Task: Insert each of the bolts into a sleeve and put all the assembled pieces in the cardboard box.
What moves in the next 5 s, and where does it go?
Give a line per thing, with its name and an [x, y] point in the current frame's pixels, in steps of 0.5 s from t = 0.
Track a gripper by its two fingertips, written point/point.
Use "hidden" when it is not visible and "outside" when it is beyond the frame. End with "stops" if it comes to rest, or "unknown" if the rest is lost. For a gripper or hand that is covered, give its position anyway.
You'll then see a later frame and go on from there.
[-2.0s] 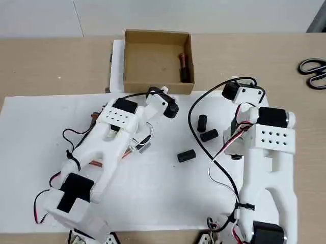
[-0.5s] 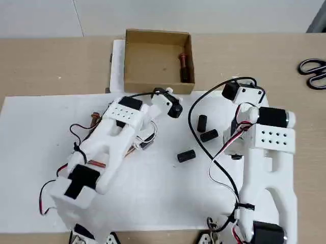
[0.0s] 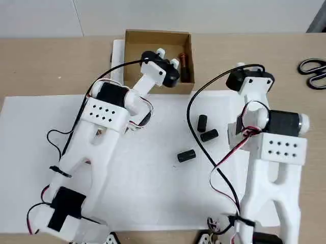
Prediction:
copper bolt: hidden [131, 108] [133, 89] [121, 99] [127, 112] [126, 116] [126, 118] [130, 122] [138, 128] [142, 132] [145, 135]
black sleeve: hidden [236, 130] [237, 132] hidden hidden [176, 138] [171, 141] [161, 145] [155, 149] stops
left gripper: [137, 111]/[142, 115] [135, 96]/[143, 99] [129, 72]/[139, 74] [115, 84]/[126, 83] [117, 99]/[127, 96] [116, 106]/[127, 104] [114, 110]/[125, 107] [117, 113]/[128, 110] [125, 119]/[137, 116] [129, 122]/[142, 119] [132, 125]/[145, 122]
right gripper: [234, 139]/[244, 139] [231, 136]/[243, 135] [231, 136]/[243, 134] [218, 140]/[229, 136] [201, 147]/[211, 142] [178, 143]/[190, 138] [165, 144]/[176, 138] [156, 149]/[167, 142] [150, 152]/[161, 145] stops

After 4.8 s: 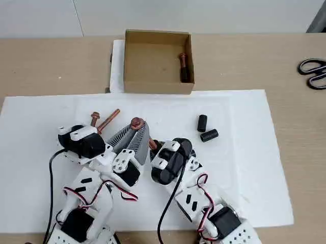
copper bolt: [145, 135] [145, 136] [146, 138] [149, 146] [150, 149] [152, 148] [155, 147] [159, 147] [162, 147] [169, 125] [175, 102]
black sleeve: [156, 148] [156, 149] [155, 150] [155, 151] [153, 151] [153, 149] [155, 148] [159, 148] [162, 147] [168, 126] [175, 104]
left gripper: [132, 125]/[145, 121] [133, 126]/[145, 123] [135, 129]/[146, 126] [137, 137]/[149, 135] [138, 140]/[151, 141] [138, 140]/[155, 149] [131, 135]/[148, 144] [121, 127]/[133, 132] [111, 118]/[118, 119] [101, 123]/[107, 123] [91, 127]/[97, 126]
right gripper: [151, 151]/[161, 144] [150, 153]/[161, 145] [150, 153]/[160, 145] [149, 153]/[159, 144] [147, 152]/[157, 143] [147, 150]/[157, 142] [149, 149]/[159, 141] [152, 149]/[163, 140] [155, 148]/[166, 139] [162, 127]/[173, 120] [169, 106]/[180, 101]

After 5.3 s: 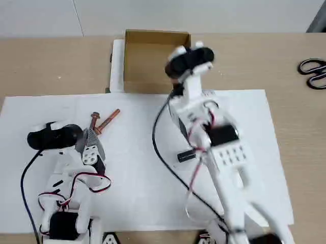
copper bolt: [179, 88] [170, 45] hidden hidden hidden [176, 71] stops
black sleeve: [179, 90] [169, 44] hidden hidden hidden hidden [178, 73] stops
right gripper: [173, 94]/[184, 90] [164, 49]/[175, 46] [162, 63]/[173, 60] [168, 67]/[179, 64] [171, 74]/[184, 74] [177, 92]/[191, 93] [185, 110]/[200, 110] [188, 118]/[205, 118] [188, 121]/[205, 121] [190, 123]/[207, 122] [194, 123]/[208, 122]

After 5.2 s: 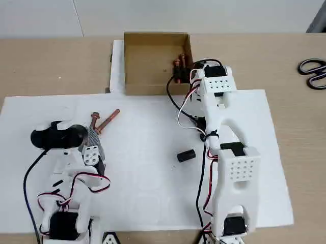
copper bolt: [92, 128] [92, 128] [92, 128] [92, 128] [92, 128] [92, 128] [92, 128] [92, 128] [92, 126] [96, 110] [102, 106]
black sleeve: [202, 123] [202, 120] [207, 119] [214, 119] [219, 118] [219, 118] [219, 118] [219, 118] [219, 118] hidden hidden
left gripper: [86, 128]/[91, 128] [81, 122]/[86, 122] [82, 119]/[90, 120] [85, 117]/[97, 119] [87, 116]/[102, 118] [87, 118]/[101, 119] [88, 119]/[100, 121] [88, 120]/[99, 122] [90, 120]/[98, 122] [94, 101]/[102, 103] [99, 93]/[109, 94]
right gripper: [196, 123]/[208, 122] [196, 119]/[207, 118] [201, 118]/[213, 118] [208, 117]/[219, 118] [213, 117]/[225, 118] [213, 117]/[224, 118] [213, 117]/[224, 118] [213, 117]/[224, 118] [213, 117]/[224, 118] [209, 100]/[220, 102] [207, 113]/[218, 113]

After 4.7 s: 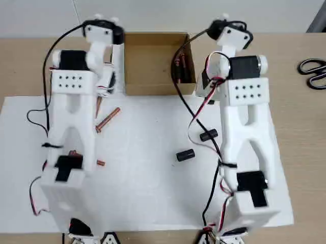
copper bolt: [98, 102] [104, 109] [112, 125] [114, 128] [115, 130] [131, 131] [139, 136] [146, 140] [143, 139] [147, 142] [151, 151]
black sleeve: hidden hidden [208, 146] [190, 147] [173, 149] [161, 152] [158, 155] [156, 156] stops
left gripper: [96, 91]/[103, 93] [102, 94]/[112, 95] [107, 111]/[120, 112] [105, 116]/[118, 115] [102, 121]/[115, 118] [116, 123]/[130, 118] [124, 127]/[139, 123] [131, 131]/[146, 127] [128, 129]/[142, 125] [133, 131]/[148, 128] [139, 141]/[152, 139]
right gripper: [207, 92]/[219, 94] [206, 127]/[218, 127] [202, 149]/[214, 147] [185, 151]/[196, 147] [168, 153]/[178, 146] [156, 156]/[167, 148] [153, 158]/[163, 150] [151, 160]/[162, 151] [151, 159]/[161, 151] stops

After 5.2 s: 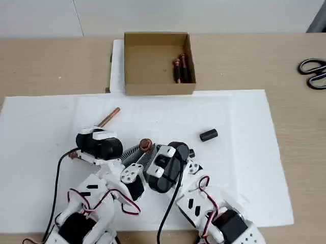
copper bolt: [153, 155] [156, 156] [158, 159] [158, 160] [162, 158] [180, 146] [189, 125] [182, 97] [175, 69] [171, 59] [171, 60]
black sleeve: [155, 156] [156, 156] [157, 158] [157, 159] [161, 157] [179, 145] [188, 124] [181, 95] [174, 66] [170, 56] [170, 57]
left gripper: [141, 145]/[154, 144] [143, 147]/[156, 147] [141, 142]/[158, 154] [134, 136]/[151, 145] [121, 131]/[135, 134] [97, 132]/[101, 132] [101, 141]/[106, 141] [99, 140]/[105, 140] stops
right gripper: [149, 158]/[159, 149] [149, 158]/[159, 148] [150, 160]/[161, 151] [150, 161]/[161, 152] [154, 159]/[165, 151] [172, 146]/[184, 140] [180, 123]/[193, 119] [174, 97]/[186, 93] [168, 70]/[179, 67] [165, 61]/[176, 58] [165, 62]/[175, 59]

